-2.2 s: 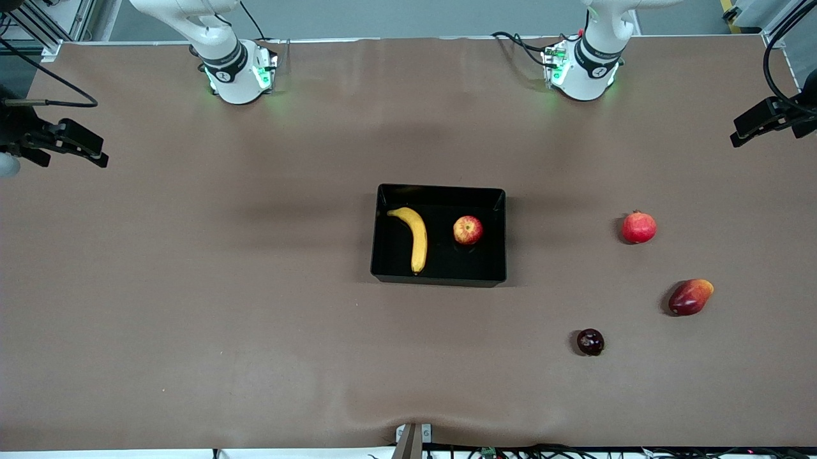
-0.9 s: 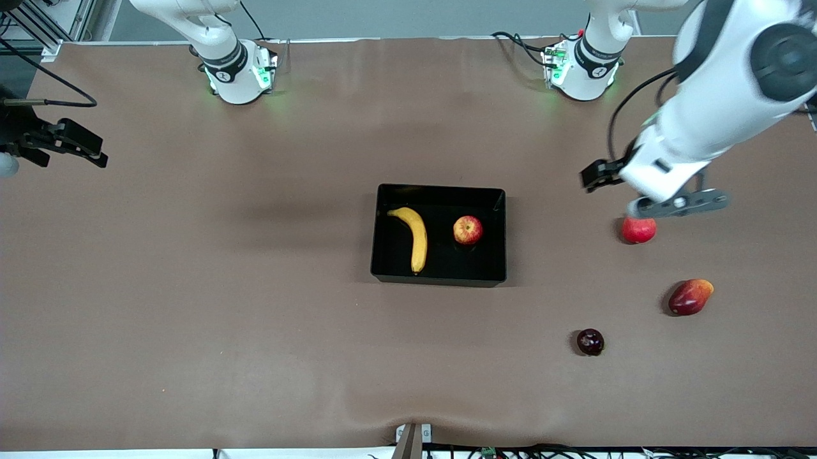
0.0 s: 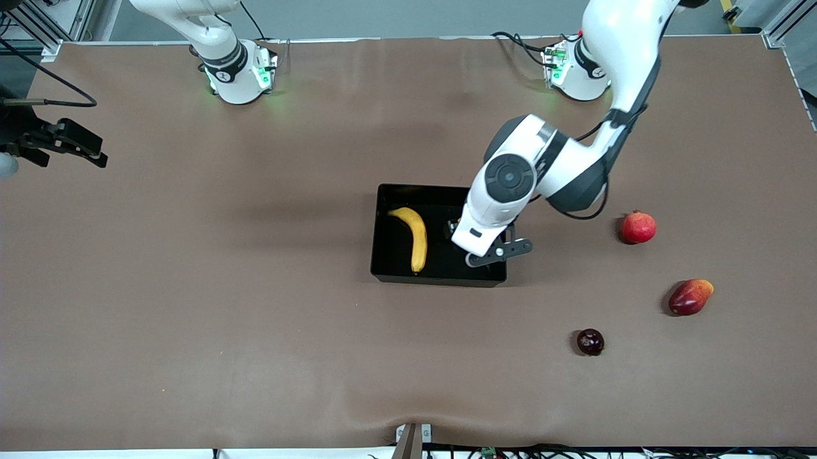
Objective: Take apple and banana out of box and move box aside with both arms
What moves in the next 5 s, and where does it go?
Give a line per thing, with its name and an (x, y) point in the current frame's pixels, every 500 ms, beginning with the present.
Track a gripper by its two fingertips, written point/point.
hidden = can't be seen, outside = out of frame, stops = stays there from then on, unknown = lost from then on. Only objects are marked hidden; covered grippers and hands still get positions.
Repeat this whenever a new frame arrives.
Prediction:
red-yellow apple: hidden hidden hidden hidden (480, 235) (542, 248) (588, 259) stops
robot's left gripper: (457, 234)/(494, 224) (448, 233)/(480, 220) (452, 234)/(483, 220) (455, 235)/(479, 225) (460, 238)/(487, 227) (524, 251)/(558, 240) (584, 258)/(617, 250) (580, 264)/(609, 258) (573, 261)/(600, 257) (568, 264)/(602, 259) (537, 261)/(575, 253)

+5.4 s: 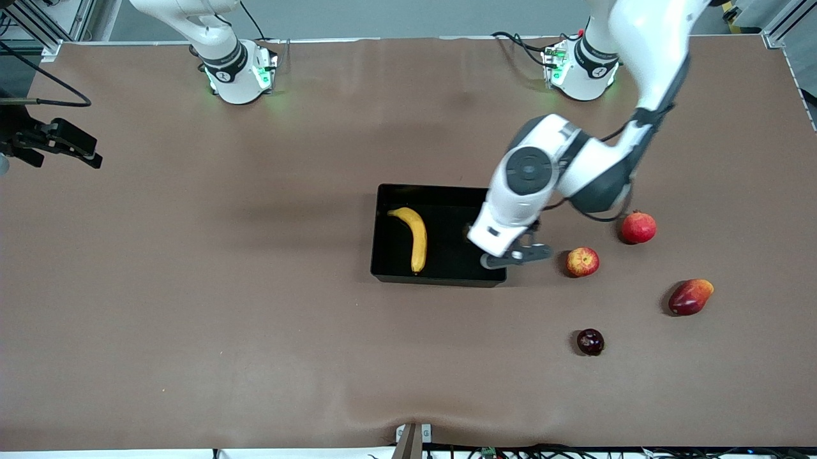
yellow banana: (414, 237) (414, 237) (414, 237) (414, 237) (413, 238) (416, 239) (455, 237) (554, 234) (640, 243) (654, 253) (659, 275)
robot's left gripper: (476, 240)/(514, 234) (422, 245)/(458, 242) (404, 245)/(438, 243) (406, 244)/(437, 241) (412, 246)/(426, 245) (412, 248)/(427, 246) (455, 246)/(471, 244) (551, 245)/(569, 247) (634, 254)/(651, 257) (647, 263)/(662, 269) (653, 286)/(668, 292)
robot's right gripper: (44, 162)/(98, 163) (44, 162)/(98, 163) (44, 162)/(98, 163) (37, 161)/(90, 163) (27, 151)/(79, 156) (38, 153)/(89, 155) (43, 154)/(93, 155) (52, 155)/(102, 156) (156, 213)/(202, 205) (240, 245)/(282, 235) (336, 248)/(373, 243)

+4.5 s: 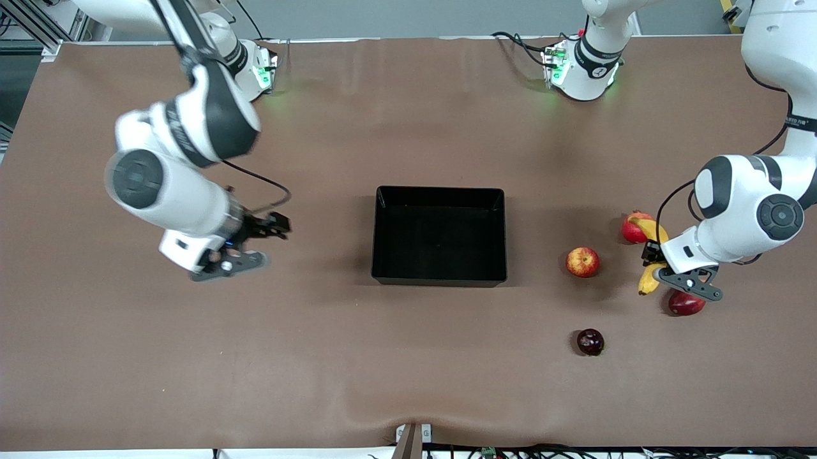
yellow banana: (655, 254) (659, 275) (642, 298) stops
black box: (439, 236) (439, 236) (439, 236) (416, 249) (392, 262) (290, 259) (214, 255) (179, 257) (175, 263) stops
robot's left gripper: (647, 264)/(662, 270) (653, 287)/(668, 293) (638, 308)/(652, 313) (635, 303)/(649, 309) (633, 300)/(667, 312) (670, 279)/(716, 291) (700, 243)/(756, 253) (709, 200)/(764, 199) (719, 169)/(778, 165) (722, 154)/(782, 149) (718, 140)/(778, 135)
robot's right gripper: (243, 246)/(284, 236) (338, 247)/(375, 243) (361, 237)/(391, 234) (380, 241)/(384, 241) (336, 259)/(338, 260) (216, 262)/(217, 262) (148, 262)/(149, 262) (113, 259)/(114, 259) (118, 269)/(120, 269) (106, 270)/(124, 270) (61, 272)/(100, 266)

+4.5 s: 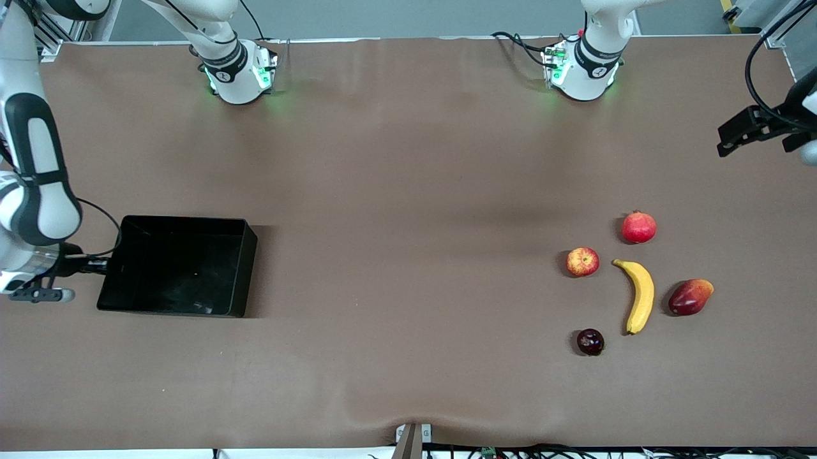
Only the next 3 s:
robot's left gripper: (721, 153)/(782, 148) (718, 140)/(778, 135) (714, 139)/(773, 135) (713, 140)/(771, 135) (706, 140)/(762, 137) stops
robot's right gripper: (105, 271)/(124, 271) (61, 271)/(100, 265) (70, 228)/(116, 224) (54, 161)/(104, 160) (43, 138)/(94, 141) (43, 150)/(94, 153) (48, 153)/(100, 156)

